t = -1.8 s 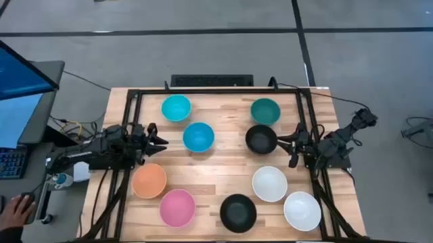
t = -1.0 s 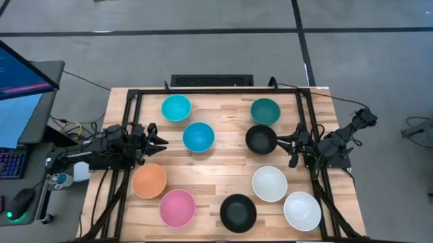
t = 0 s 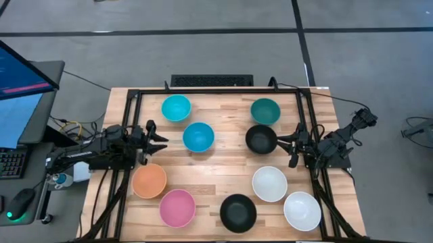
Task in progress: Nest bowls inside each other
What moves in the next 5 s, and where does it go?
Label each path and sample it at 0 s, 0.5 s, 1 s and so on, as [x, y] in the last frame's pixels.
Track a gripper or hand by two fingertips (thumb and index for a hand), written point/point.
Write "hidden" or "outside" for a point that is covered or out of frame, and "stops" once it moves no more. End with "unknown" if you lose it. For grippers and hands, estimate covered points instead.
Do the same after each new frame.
robot's left gripper: [169, 141]/[168, 146] [160, 119]/[161, 124] [169, 98]/[170, 103] [172, 91]/[173, 94] [172, 103]/[172, 108] stops
robot's right gripper: [275, 142]/[276, 137] [278, 133]/[279, 129] [306, 108]/[306, 103] [307, 104]/[307, 99] [291, 125]/[291, 120] [287, 134]/[287, 129] [273, 140]/[275, 135] [271, 138]/[273, 133] [260, 142]/[262, 137] [261, 151]/[262, 145] [257, 153]/[259, 143]

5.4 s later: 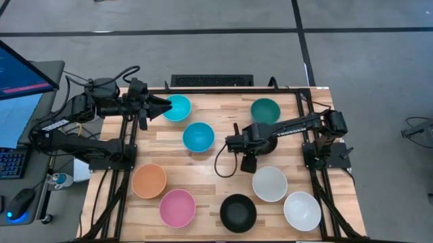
small black bowl: [261, 139] [268, 137] [275, 134] [275, 135] [269, 132] [260, 122] [237, 125] [214, 128] [203, 132] [207, 133] [208, 133]
dark green bowl: [265, 111] [266, 110] [267, 107] [267, 107] [266, 105] [265, 100] stops
blue bowl: [198, 137] [198, 137] [198, 137] [198, 137] [198, 137] [198, 137] [198, 137] [198, 137] [202, 136] [207, 136] [208, 135]
robot's left gripper: [172, 103]/[172, 107] [172, 104]/[172, 108] [172, 104]/[172, 108] [172, 107]/[172, 111] [172, 106]/[172, 110] [171, 118]/[170, 122] [174, 127]/[172, 133] [174, 122]/[173, 128] [162, 116]/[162, 121] stops
robot's right gripper: [248, 160]/[250, 151] [251, 157]/[253, 148] [264, 148]/[266, 138] [269, 149]/[271, 140] [262, 148]/[262, 147] [244, 138]/[245, 138] [226, 142]/[226, 141] [197, 146]/[197, 145] [198, 148]/[198, 144] [197, 146]/[198, 142] [194, 126]/[194, 121]

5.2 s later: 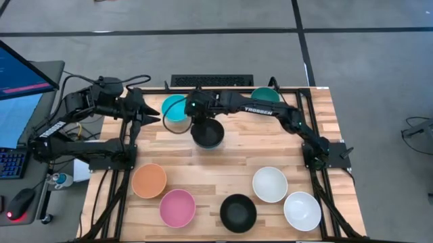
dark green bowl: [265, 100] [265, 100] [265, 100] [265, 100] [265, 100] [265, 100] [265, 100] [265, 100] [265, 100] [241, 95] [214, 117]
robot's left gripper: [160, 115]/[161, 120] [161, 115]/[162, 120] [163, 117]/[164, 122] [163, 117]/[164, 122] [165, 115]/[165, 120] [165, 115]/[165, 120] [165, 115]/[165, 120] [165, 115]/[165, 120] [165, 114]/[166, 119] [161, 109]/[161, 114] [149, 106]/[149, 111]
robot's right gripper: [192, 120]/[193, 114] [199, 112]/[200, 103] [235, 103]/[238, 96] [255, 116]/[257, 110] [260, 108]/[263, 102] [251, 110]/[255, 104] [256, 110]/[261, 104] [253, 116]/[257, 111] [257, 114]/[257, 114] [230, 117]/[230, 117] [209, 137]/[209, 137]

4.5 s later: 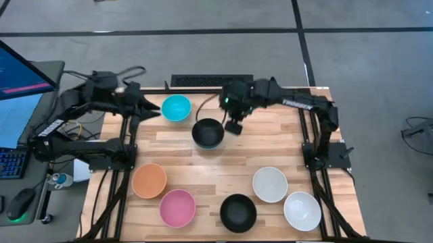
dark green bowl: [241, 95] [214, 117] [210, 128] [213, 130] stops
human hand: outside outside outside outside outside outside outside outside [1, 221]/[16, 208] [2, 207]/[17, 195] [1, 205]/[14, 194]
robot's left gripper: [161, 109]/[161, 114] [149, 106]/[149, 111] [149, 107]/[149, 112] [149, 107]/[149, 112] [149, 107]/[149, 112] [151, 121]/[152, 125] [147, 157]/[147, 160] [148, 164]/[148, 168] [149, 162]/[150, 166] [153, 151]/[154, 156] [152, 155]/[151, 160]
robot's right gripper: [230, 117]/[230, 117] [209, 137]/[209, 137] [209, 148]/[209, 145] [216, 150]/[217, 142] [214, 143]/[216, 136] [216, 134]/[218, 127] [228, 131]/[229, 124] [227, 139]/[227, 132] [224, 145]/[224, 138] [222, 144]/[222, 138] [220, 144]/[221, 138]

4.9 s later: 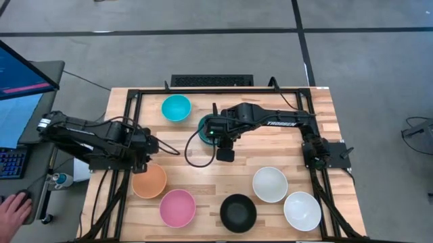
orange bowl: [149, 181] [149, 181] [151, 180] [155, 179] [160, 177] [174, 165] [202, 137] [210, 131] [212, 130] [214, 130] [216, 131]
robot's left gripper: [152, 155]/[151, 160] [149, 160]/[149, 165] [151, 163]/[150, 168] [158, 163]/[158, 167] [158, 162]/[158, 166] [172, 154]/[172, 154] [196, 121]/[196, 121] [206, 115]/[206, 115] [207, 112]/[207, 112] [206, 117]/[206, 118] [210, 117]/[212, 119]
robot's right gripper: [220, 144]/[221, 138] [220, 144]/[220, 138] [217, 144]/[218, 138] [217, 144]/[218, 138] [218, 144]/[219, 138] [224, 129]/[227, 122] [243, 105]/[246, 99] [261, 111]/[262, 104] [260, 123]/[260, 118] [254, 130]/[255, 124] [254, 128]/[255, 123]

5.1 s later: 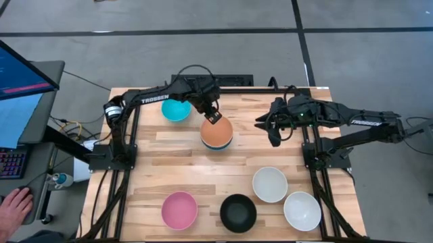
turquoise bowl: [176, 108] [176, 108] [176, 108] [176, 108] [177, 109] [178, 102] [189, 105] [201, 114] [212, 122] [218, 125] [222, 127]
robot's left gripper: [212, 113]/[214, 116] [192, 115]/[194, 119] [184, 114]/[186, 117] [183, 114]/[186, 117] [188, 114]/[190, 117] [186, 113]/[186, 114] [199, 108]/[199, 108] [214, 129]/[214, 129] [224, 137]/[224, 137] [228, 133]/[229, 136] [231, 129]/[232, 132]
robot's right gripper: [254, 125]/[255, 120] [252, 119]/[254, 114] [241, 129]/[243, 124] [238, 129]/[241, 123] [239, 127]/[241, 121] [239, 128]/[242, 122] [252, 124]/[254, 119] [262, 124]/[264, 118] [261, 126]/[263, 120] [261, 124]/[263, 119] [261, 129]/[263, 124]

